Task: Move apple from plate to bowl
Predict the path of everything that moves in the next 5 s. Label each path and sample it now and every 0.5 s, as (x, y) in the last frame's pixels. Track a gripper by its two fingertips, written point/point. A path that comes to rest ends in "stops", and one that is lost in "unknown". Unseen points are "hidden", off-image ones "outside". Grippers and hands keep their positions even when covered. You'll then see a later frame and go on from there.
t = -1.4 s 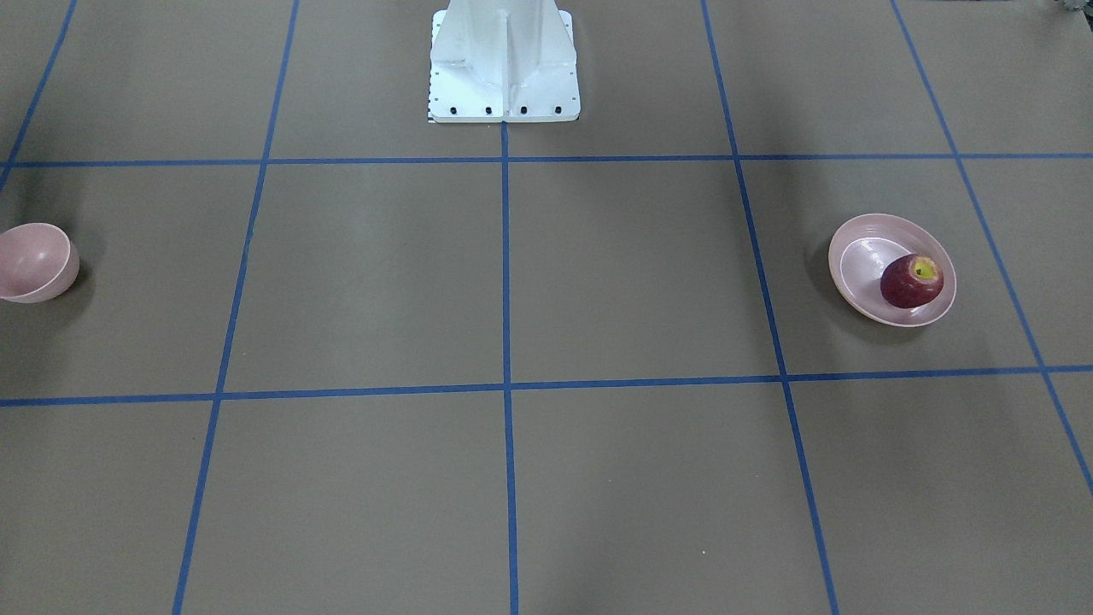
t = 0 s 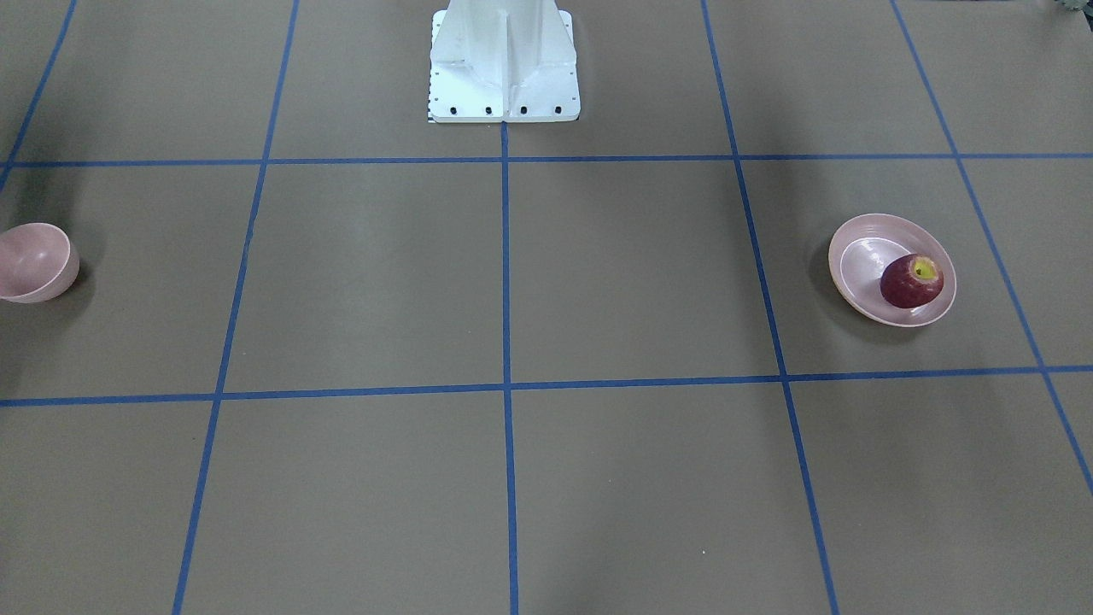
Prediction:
small pink bowl: (34, 263) (37, 263) (39, 263) (51, 271) (85, 299) (161, 312) (298, 303) (436, 293) (485, 287) (498, 283) (511, 278)
robot's right gripper: outside outside (12, 256)/outside (10, 271)/(5, 272) (28, 302)/(26, 302) (150, 338)/(148, 339) (314, 335)/(311, 335) (421, 299)/(418, 299) (473, 277)/(471, 276) (478, 274)/(476, 274) (487, 278)/(466, 276)

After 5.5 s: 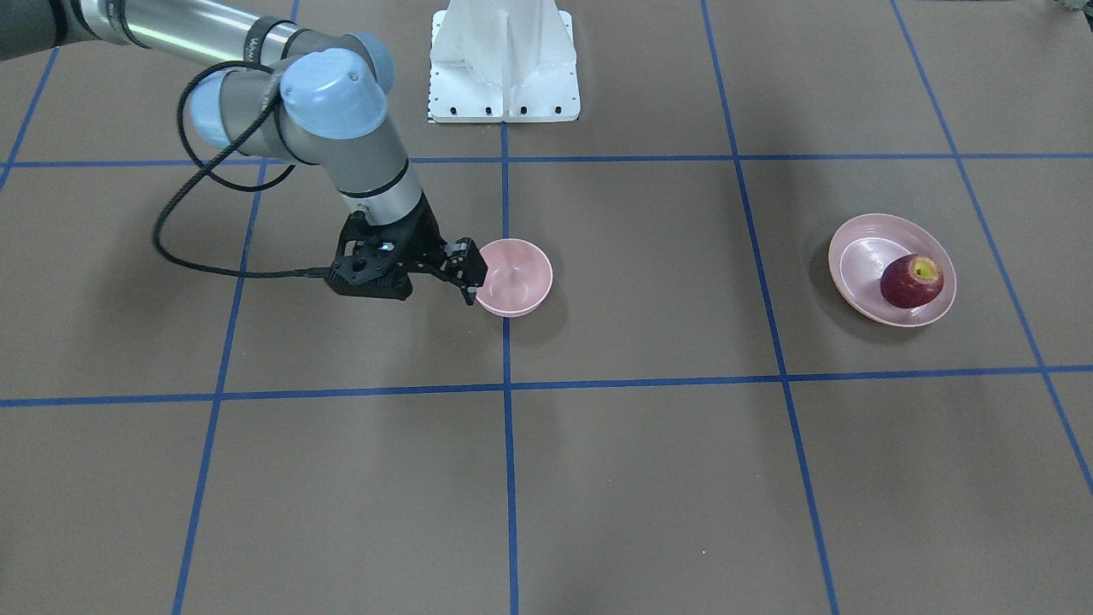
red apple: (912, 280) (912, 280) (912, 280) (912, 280) (912, 280) (912, 281) (913, 282) (914, 284) (857, 290) (799, 297) (718, 297)
robot's left gripper: outside outside outside (1055, 266)/(992, 256) (979, 277)/(917, 266) (951, 280)/(891, 269) (945, 284)/(886, 273) (940, 292)/(883, 280) (924, 293)/(877, 282) (877, 301)/(827, 293) (739, 298)/(686, 296)
robot's right gripper: (465, 305)/(402, 301) (226, 377)/(149, 381) outside outside outside stops

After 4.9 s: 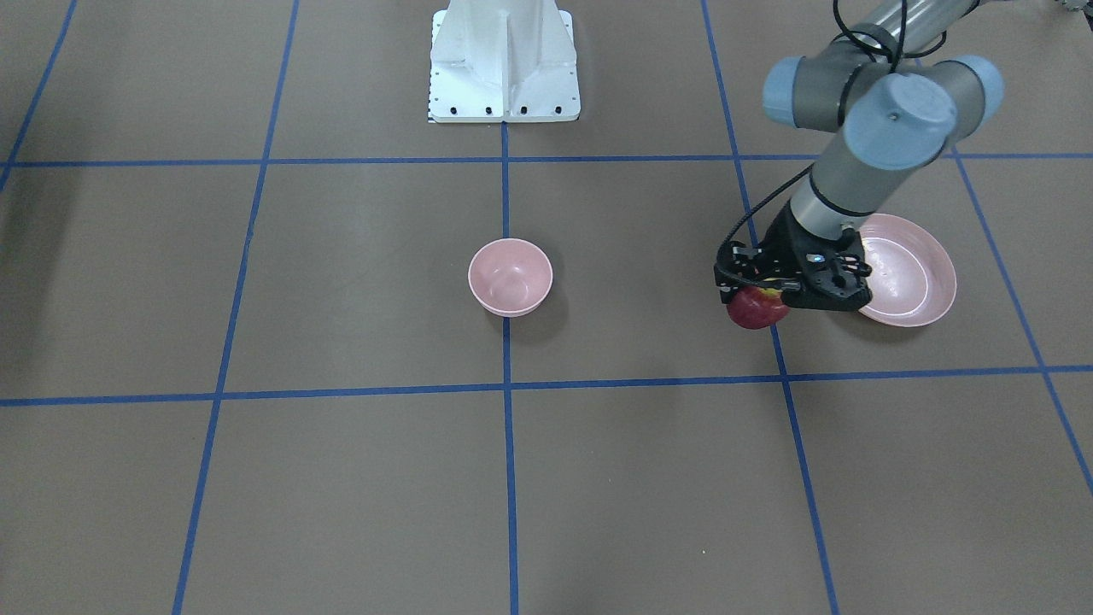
red apple: (757, 302) (612, 282) (548, 273) (527, 270) (511, 271) (514, 280) stops
robot's left gripper: (783, 304)/(731, 300) (628, 278)/(575, 281) (544, 265)/(493, 271) (534, 264)/(485, 270) (534, 269)/(486, 275) (540, 269)/(482, 277) (549, 258)/(489, 261) (679, 231)/(614, 223) (918, 248)/(845, 233) outside/(1027, 210) outside

